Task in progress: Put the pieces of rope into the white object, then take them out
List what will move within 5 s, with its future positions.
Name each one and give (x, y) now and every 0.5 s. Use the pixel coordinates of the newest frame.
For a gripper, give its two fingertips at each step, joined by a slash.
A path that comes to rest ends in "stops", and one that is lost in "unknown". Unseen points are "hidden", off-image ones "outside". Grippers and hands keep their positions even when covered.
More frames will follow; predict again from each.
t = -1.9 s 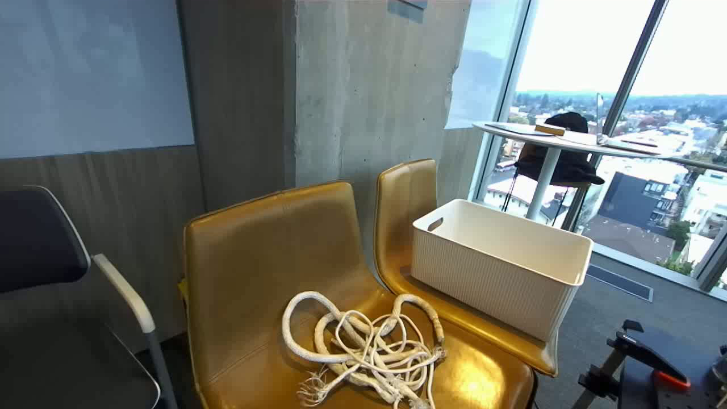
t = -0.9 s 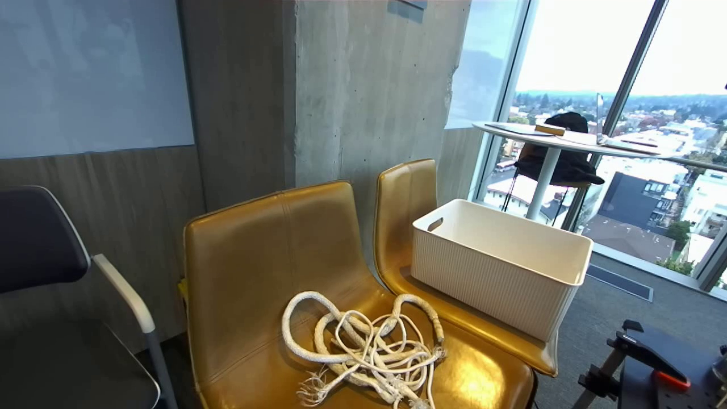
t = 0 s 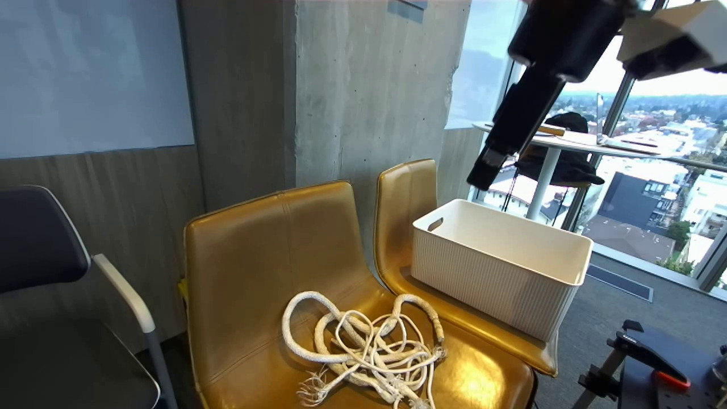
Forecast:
thick white rope: (344, 344) (344, 344) (344, 344) (343, 346) (342, 348) (341, 347) (346, 324) (372, 268) (420, 184) (471, 95) (537, 75)
medium white rope: (379, 344) (379, 344) (379, 344) (378, 346) (377, 347) (375, 346) (373, 323) (383, 261) (418, 162) (482, 101) (548, 81)
thin white rope: (376, 361) (376, 361) (376, 361) (374, 363) (372, 365) (369, 367) (367, 340) (387, 260) (438, 150) (521, 51) (577, 46)
gripper: (482, 168)/(477, 185) (415, 254)/(407, 292) (400, 311)/(395, 356) (397, 340)/(395, 382) (388, 366)/(385, 399) (376, 384)/(375, 394) (371, 333)/(371, 340) (392, 211)/(391, 215) (453, 89)/(451, 91) outside outside

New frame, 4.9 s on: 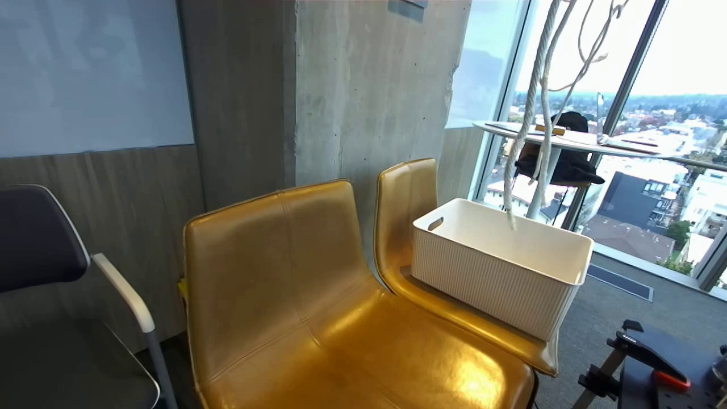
thick white rope: (537, 74) (536, 84) (525, 114) (513, 146) (503, 173) hidden hidden hidden hidden hidden hidden
medium white rope: (549, 80) (543, 88) (534, 117) (525, 148) (517, 175) hidden hidden hidden hidden hidden hidden
thin white rope: (578, 43) (569, 61) (557, 95) (544, 129) (534, 159) hidden hidden hidden hidden hidden hidden
gripper: outside outside (570, 64)/(569, 64) (543, 106)/(541, 107) (553, 123)/(550, 125) (554, 132)/(546, 140) (544, 169)/(538, 183) (529, 219)/(524, 235) (512, 247)/(508, 263) (502, 258)/(499, 274) (499, 281)/(498, 292)

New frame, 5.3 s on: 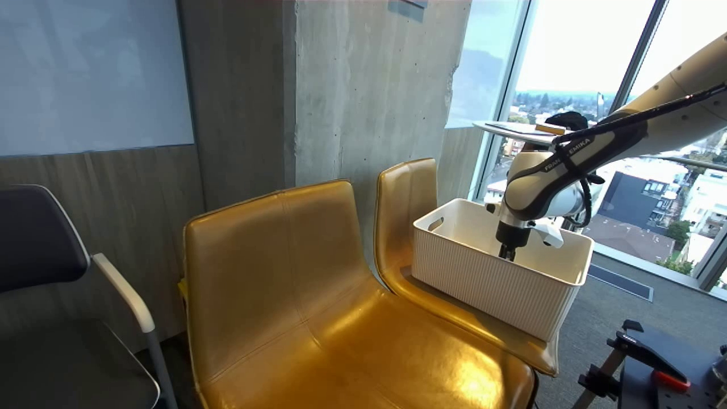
thick white rope: hidden (475, 257) (485, 223) (495, 167) (458, 115) (366, 99) (281, 152) (310, 154) (327, 192) (336, 246) (334, 304)
medium white rope: hidden hidden hidden (478, 248) (454, 230) (409, 225) (388, 291) (390, 297) stops
thin white rope: hidden (501, 261) (509, 213) (516, 150) (478, 96) (402, 71) (345, 105) (346, 133) (364, 173) (378, 220) (385, 283)
gripper: (501, 280)/(501, 286) (501, 257)/(501, 259) (517, 188)/(518, 190) (531, 104)/(531, 105) (509, 8)/(509, 8) outside outside outside (381, 60)/(377, 60) (403, 139)/(400, 141) (414, 175)/(412, 177)

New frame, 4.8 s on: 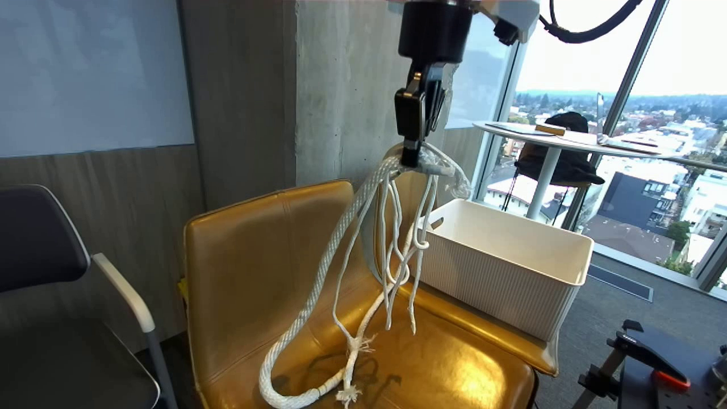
thick white rope: (341, 278) (325, 344) (321, 357) stops
medium white rope: (390, 297) (390, 297) (390, 297) (390, 297) (390, 297) (390, 297) (390, 297) (390, 297) (390, 297) (389, 293) (400, 262)
thin white rope: (386, 248) (383, 335) (389, 356) stops
gripper: (413, 163)/(410, 165) (417, 183)/(411, 191) (427, 173)/(416, 191) (440, 170)/(452, 191) (426, 198)/(449, 221) (401, 211)/(428, 234) (394, 215)/(420, 236) (409, 220)/(433, 240) (404, 217)/(426, 236) (406, 221)/(415, 228) (419, 205)/(421, 207)

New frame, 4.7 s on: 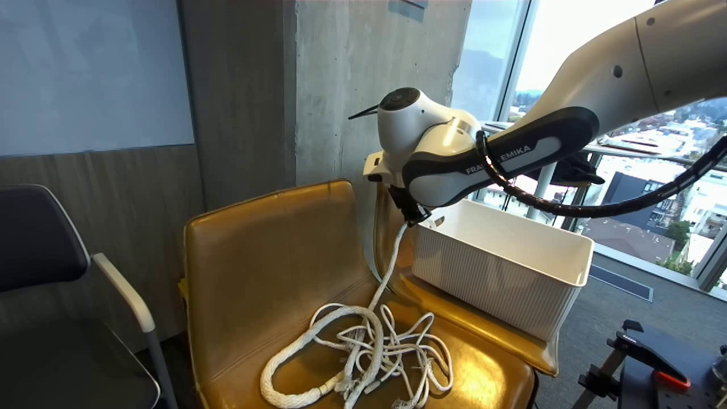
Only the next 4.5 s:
thick white rope: (321, 357) (332, 356) stops
medium white rope: (389, 290) (409, 237) (401, 205) (368, 244) (350, 299) (346, 335) (342, 371) (341, 381) stops
gripper: (410, 221)/(413, 224) (432, 176)/(434, 178) (430, 122)/(432, 124) (369, 157)/(369, 160) (356, 217)/(355, 220) (365, 234)/(361, 240) (377, 233)/(363, 251) (382, 228)/(366, 250) stops

